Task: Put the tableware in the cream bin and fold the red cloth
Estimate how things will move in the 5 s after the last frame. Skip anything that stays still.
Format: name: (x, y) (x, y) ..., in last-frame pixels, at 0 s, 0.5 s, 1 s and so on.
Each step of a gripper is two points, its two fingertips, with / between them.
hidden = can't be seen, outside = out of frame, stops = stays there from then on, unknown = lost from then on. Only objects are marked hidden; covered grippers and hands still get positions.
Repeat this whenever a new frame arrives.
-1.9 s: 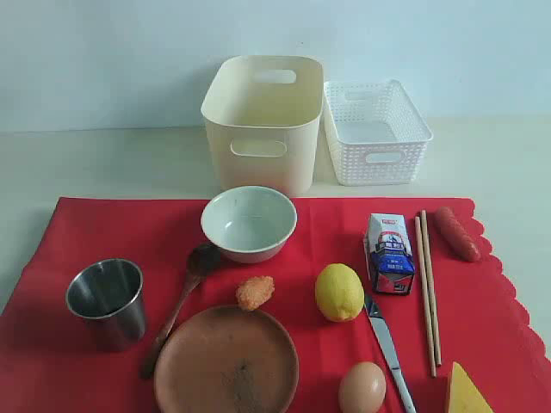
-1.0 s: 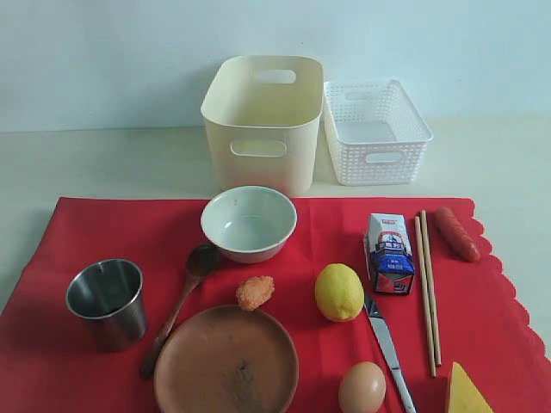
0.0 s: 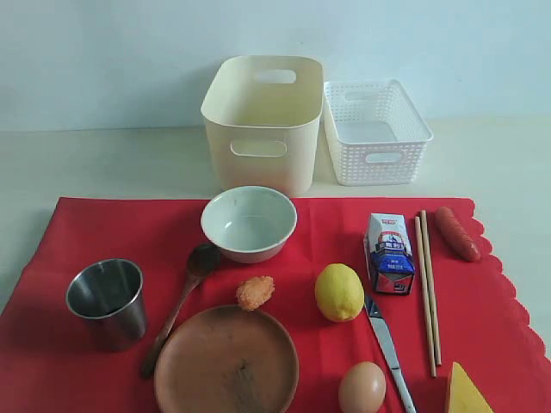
robot's right gripper: outside outside outside outside outside outside outside (532, 209)/(532, 208) (463, 222)/(496, 215) (443, 232)/(477, 223) (432, 240)/(460, 233)

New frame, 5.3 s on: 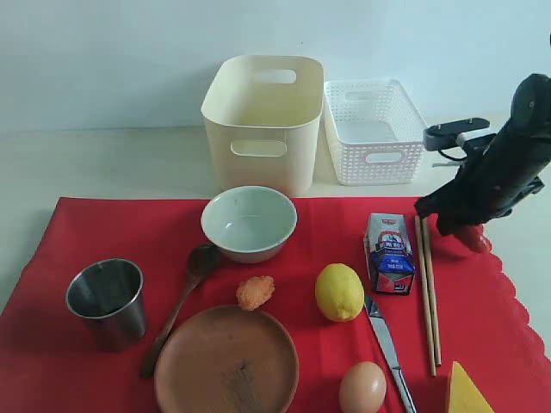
red sausage: (466, 227) (452, 160) (403, 113) (392, 119) (382, 125) (378, 136) (370, 150) (363, 157) stops
robot's right gripper: (438, 230)/(461, 225) (409, 158)/(431, 157) (378, 109)/(399, 111) (371, 100)/(390, 101) (361, 115)/(379, 116) (359, 136)/(375, 134) (359, 134)/(382, 133) (383, 108)/(414, 105) (399, 117)/(433, 115) (427, 162)/(465, 158) (409, 202)/(449, 185)

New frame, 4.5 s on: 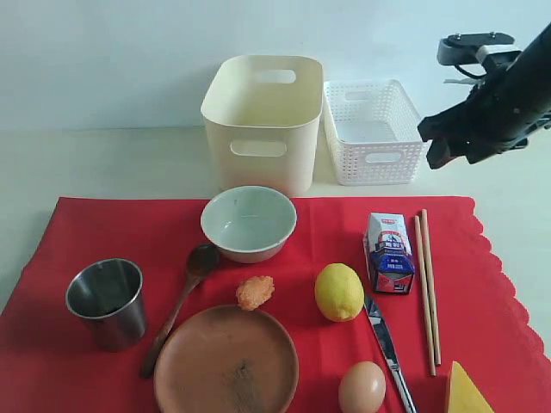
blue and white milk carton: (389, 254) (389, 254) (389, 254) (389, 254) (389, 254) (386, 240) (383, 222) (355, 195) (334, 148) (377, 87) (372, 92)
robot's right gripper: (427, 162)/(465, 158) (409, 202)/(449, 185) (403, 231)/(458, 209) (372, 244)/(436, 224) (355, 256)/(416, 238) (361, 271)/(403, 258) (362, 248)/(400, 234) (306, 206)/(342, 197) (294, 165)/(329, 157) (371, 71)/(407, 68) (353, 103)/(382, 95)

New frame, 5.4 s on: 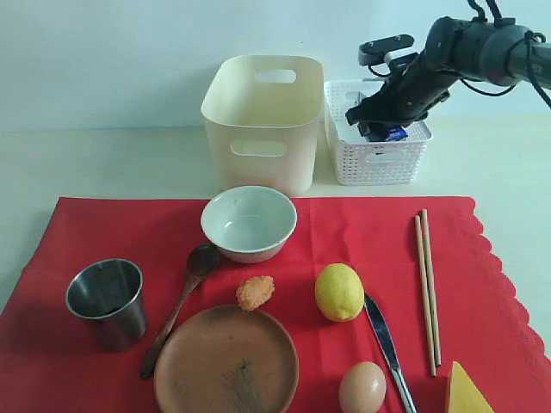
blue and white milk carton: (381, 123) (384, 128) (389, 118) (382, 138) (378, 146) stops
robot's right gripper: (361, 131)/(390, 123) (361, 133)/(392, 130) (367, 122)/(399, 118) (363, 133)/(394, 130) (358, 129)/(402, 124) (380, 93)/(426, 86) (375, 134)/(424, 127) (415, 156)/(472, 145) (376, 171)/(432, 147) (326, 263)/(372, 233) (319, 301)/(365, 274)

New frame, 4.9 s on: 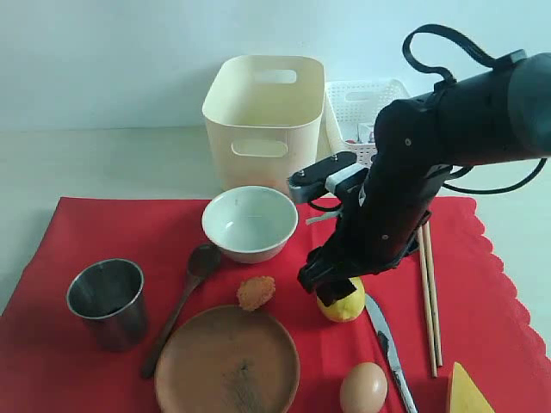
yellow lemon: (339, 293) (343, 293) (362, 231) (409, 162) (389, 119) (376, 92) (388, 95) (393, 97) (393, 103) (392, 130) (392, 130)
robot's right gripper: (322, 299)/(368, 271) (322, 319)/(361, 297) (339, 261)/(378, 233) (382, 177)/(427, 162) (368, 116)/(409, 116) (351, 98)/(386, 98) (372, 102)/(406, 95) (378, 106)/(412, 97) (381, 98)/(417, 90) (386, 101)/(435, 91) (412, 113)/(460, 104)

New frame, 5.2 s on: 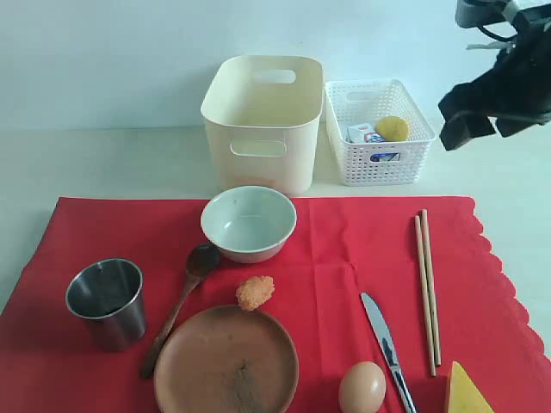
yellow cheese wedge: (467, 394) (467, 394) (467, 394) (467, 394) hidden hidden (465, 359) (441, 234) (419, 143) (399, 69) (370, 83)
robot's right gripper: (442, 145)/(496, 133) (479, 250)/(542, 243) (453, 332)/(518, 319) (430, 393)/(497, 376) outside/(503, 411) outside outside/(495, 401) (418, 286)/(468, 271) (409, 122)/(455, 116) (379, 97)/(417, 92) (357, 106)/(389, 98)

